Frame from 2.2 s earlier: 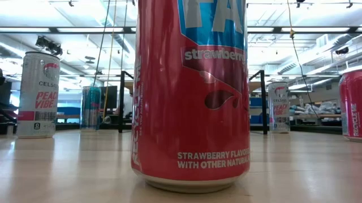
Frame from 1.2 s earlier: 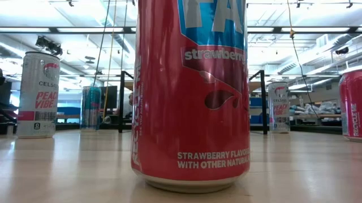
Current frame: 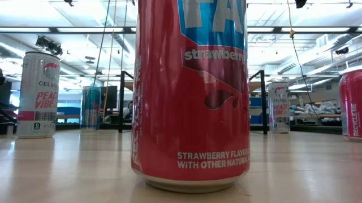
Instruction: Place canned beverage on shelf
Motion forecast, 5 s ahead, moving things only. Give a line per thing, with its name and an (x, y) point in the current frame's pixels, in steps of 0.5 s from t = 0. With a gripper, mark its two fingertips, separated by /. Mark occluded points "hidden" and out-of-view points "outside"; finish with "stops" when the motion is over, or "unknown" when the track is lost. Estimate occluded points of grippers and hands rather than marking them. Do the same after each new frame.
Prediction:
robot's right gripper: outside outside outside outside outside outside/(264, 8) (265, 14)/(269, 25) (261, 47)/(272, 52) (266, 66)/(280, 69) (268, 78)/(283, 79) (270, 87)/(286, 88)

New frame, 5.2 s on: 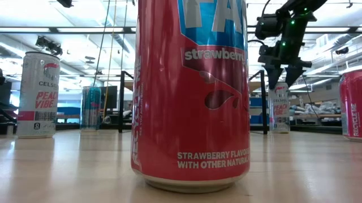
white Celsius Peach Vibe can: (279, 107) (279, 107) (279, 106) (274, 83) (265, 58) (250, 40) (242, 38) hidden hidden hidden hidden
robot's right gripper: (270, 90)/(286, 90) (273, 91)/(283, 91) (273, 89)/(283, 89) (269, 67)/(279, 68) (264, 38)/(274, 40) (250, 18)/(260, 22) (237, 30)/(246, 34) (231, 43)/(239, 46) (233, 46)/(240, 49) (234, 47)/(241, 49) (230, 51)/(237, 53)

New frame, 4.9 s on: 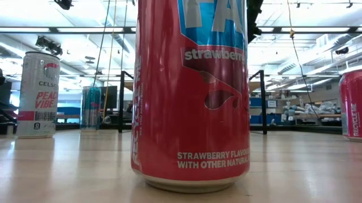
robot's right gripper: (230, 51)/(238, 53) (232, 49)/(240, 51) (234, 49)/(242, 52) (233, 50)/(241, 52) (231, 49)/(239, 52) (228, 48)/(236, 51) (227, 53)/(235, 55) (229, 54)/(237, 56) (227, 53)/(236, 56) (224, 38)/(234, 42) (222, 33)/(231, 38)

